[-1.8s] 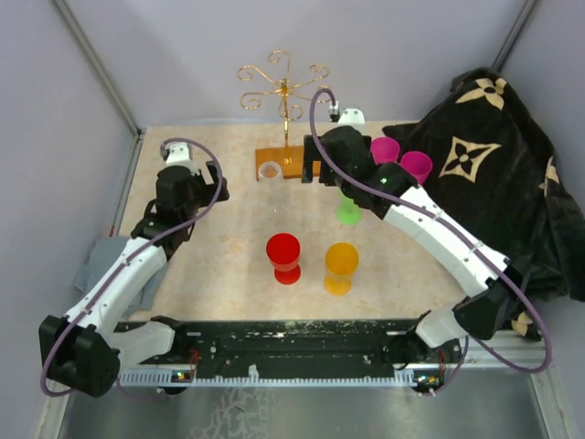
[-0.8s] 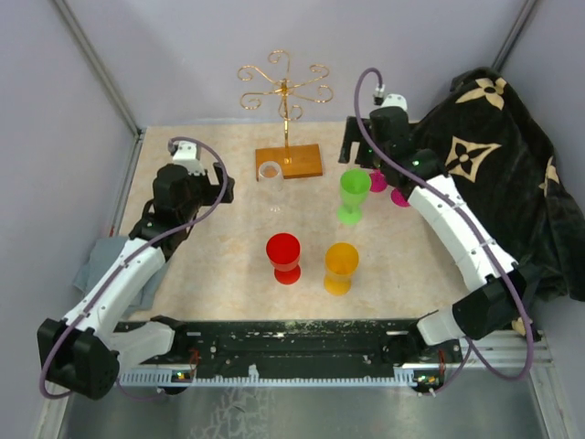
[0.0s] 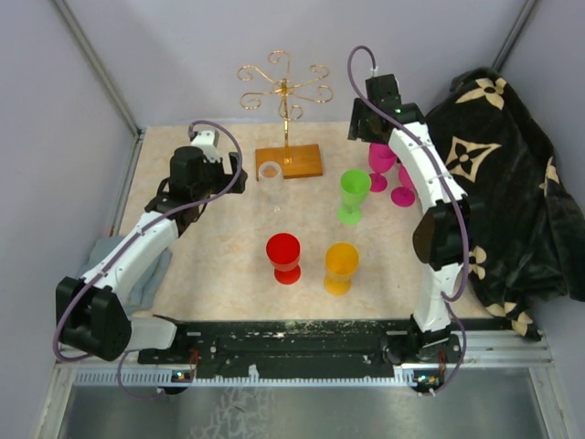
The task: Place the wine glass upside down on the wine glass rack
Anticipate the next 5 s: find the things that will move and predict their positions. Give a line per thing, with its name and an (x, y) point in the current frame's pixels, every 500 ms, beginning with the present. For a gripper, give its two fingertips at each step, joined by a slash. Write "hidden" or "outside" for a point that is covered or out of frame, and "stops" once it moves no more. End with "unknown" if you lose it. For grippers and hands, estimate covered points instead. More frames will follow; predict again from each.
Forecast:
pink wine glass: (383, 162) (383, 162) (383, 162) (383, 162) (385, 147) (393, 106) (373, 62) (331, 23) (297, 34) (285, 42) (280, 47)
robot's left gripper: (218, 174)/(246, 175) (217, 175)/(246, 175) (217, 175)/(245, 176) (217, 176)/(245, 176) (216, 176)/(245, 175) (211, 156)/(240, 154) (216, 107)/(245, 106) (210, 83)/(224, 77) (231, 73)/(226, 68) (229, 67)/(213, 64) (239, 72)/(219, 70)
robot's right gripper: (355, 137)/(376, 140) (357, 142)/(376, 144) (360, 150)/(373, 151) (369, 151)/(369, 151) (371, 149)/(371, 149) (384, 100)/(385, 100) (381, 51)/(381, 51) (352, 17)/(352, 17) (328, 30)/(327, 30) (330, 36)/(330, 36) (309, 49)/(309, 49)

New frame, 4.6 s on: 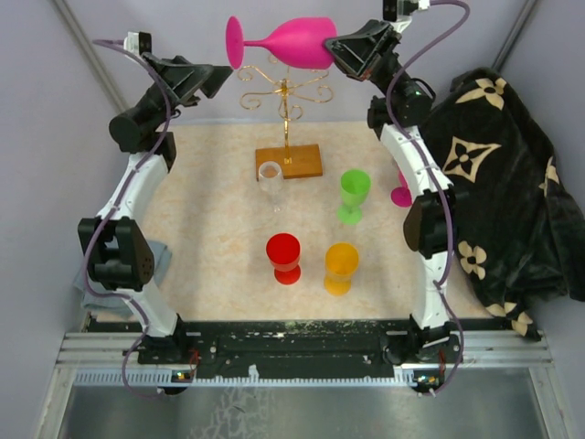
pink wine glass: (283, 43) (279, 47) (274, 52) (267, 54) (245, 36) (225, 20) (223, 31) (221, 43) (227, 53) (242, 55) (255, 60)
robot's left gripper: (230, 68)/(213, 65) (236, 71)/(217, 70) (229, 66)/(221, 66) (226, 64)/(226, 64) (212, 50)/(212, 50) (205, 25)/(205, 25) (215, 38)/(215, 38) (213, 41)/(213, 41) (220, 50)/(220, 50) (236, 47)/(236, 47) (251, 56)/(251, 56)
robot's right gripper: (322, 41)/(322, 41) (310, 49)/(309, 49) (307, 52)/(307, 52) (307, 54)/(305, 54) (327, 57)/(318, 59) (336, 60)/(330, 59) (328, 67)/(326, 67) (327, 67)/(326, 67) (326, 70)/(326, 71) stops

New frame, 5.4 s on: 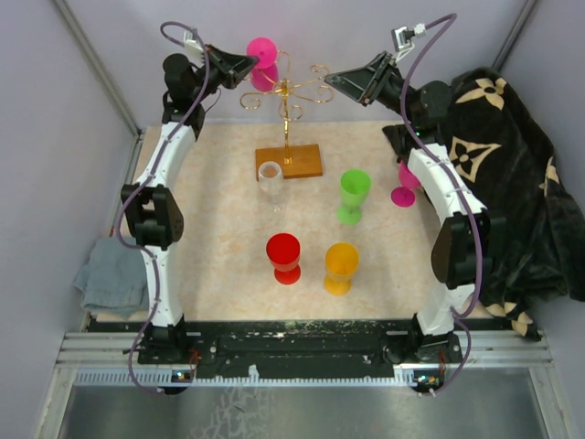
pink wine glass: (262, 65) (271, 69) (275, 68) (278, 66) (280, 65) (281, 64) (283, 64) (279, 66) (266, 61) (252, 61) (238, 66)
robot's left gripper: (258, 59)/(258, 59) (267, 63)/(267, 63) (270, 64)/(270, 64) (273, 62)/(273, 62) (274, 61)/(274, 61) (275, 60)/(275, 60) (281, 60)/(281, 60) (276, 61)/(276, 61) (257, 53)/(257, 53) (251, 58)/(251, 58) (234, 59)/(234, 59)

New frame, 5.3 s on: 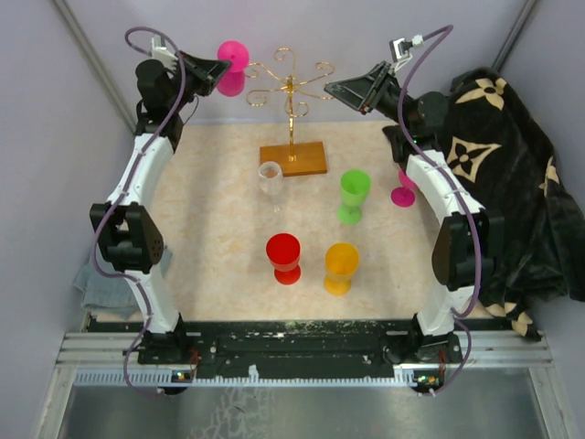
pink wine glass: (232, 69) (236, 88) (254, 88) (260, 78) (256, 75) (246, 77) (241, 76) (233, 77) (234, 87) (238, 101) (245, 101)
robot's left gripper: (229, 62)/(229, 62) (233, 81)/(233, 81) (250, 80)/(250, 80) (255, 68)/(255, 68) (251, 64)/(251, 64) (242, 69)/(242, 69) (238, 68)/(238, 68) (228, 67)/(228, 67) (229, 79)/(229, 79) stops
robot's right gripper: (326, 85)/(326, 86) (325, 88)/(324, 88) (325, 89)/(324, 90) (325, 90)/(324, 91) (325, 90)/(325, 91) (325, 91)/(325, 92) (324, 91)/(323, 92) (324, 92)/(323, 93) (323, 92)/(323, 93) (319, 93)/(319, 94) (318, 98)/(319, 99)

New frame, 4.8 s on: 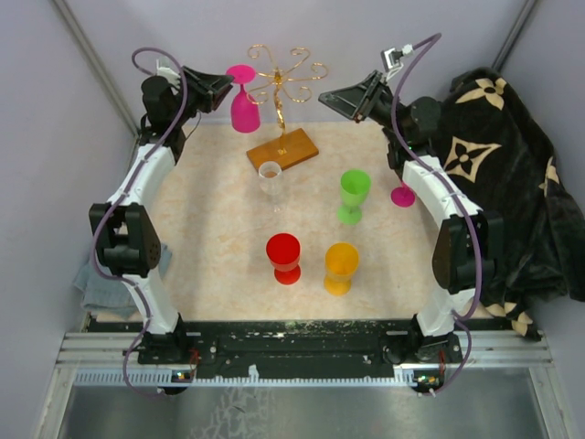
red wine glass: (283, 258) (283, 258) (283, 258) (283, 258) (283, 258) (283, 258) (283, 259) (283, 256) (283, 254) (279, 231) (270, 186)
robot's left gripper: (230, 84)/(232, 77) (222, 82)/(225, 75) (236, 126)/(244, 123) (253, 165)/(262, 166) (267, 209)/(275, 212) (260, 247)/(270, 251) (262, 248)/(272, 252) (268, 249)/(271, 251) (269, 250)/(269, 250) (264, 218)/(264, 218) (243, 178)/(243, 178)
robot's right gripper: (319, 95)/(319, 96) (317, 98)/(320, 101) (321, 108)/(326, 111) (325, 122)/(330, 125) (326, 127)/(331, 129) (326, 132)/(332, 134) (326, 134)/(332, 136) (326, 135)/(332, 137) (326, 136)/(332, 138) (327, 136)/(332, 138) (327, 130)/(332, 132)

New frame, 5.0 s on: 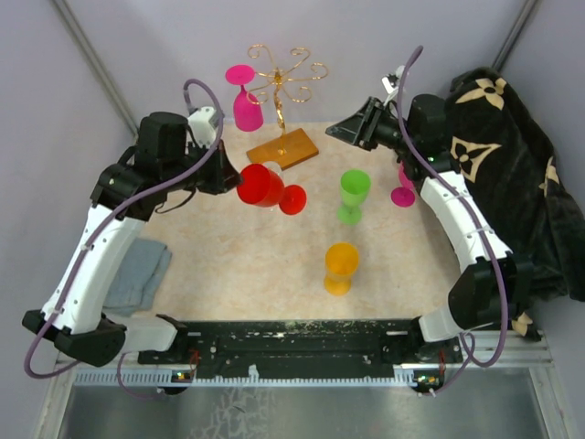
red wine glass: (271, 189) (267, 136) (264, 94) (257, 85) (251, 77) (246, 67) (253, 67) (255, 69) (256, 69) (264, 59) (296, 38)
robot's left gripper: (243, 180)/(243, 180) (241, 128)/(241, 128) (224, 90)/(224, 90) (235, 84)/(235, 84) (228, 76)/(228, 76) (227, 68)/(227, 68) (234, 69)/(234, 69) (236, 70)/(236, 70) (238, 70)/(238, 70) (238, 74)/(229, 72) (225, 88)/(217, 85)
robot's right gripper: (327, 130)/(332, 132) (329, 128)/(336, 130) (334, 123)/(341, 125) (327, 101)/(330, 103) (327, 73)/(323, 73) (323, 71)/(313, 71) (312, 73)/(302, 73) (308, 68)/(299, 68) (298, 69)/(298, 69) (304, 65)/(304, 65) (324, 40)/(324, 40)

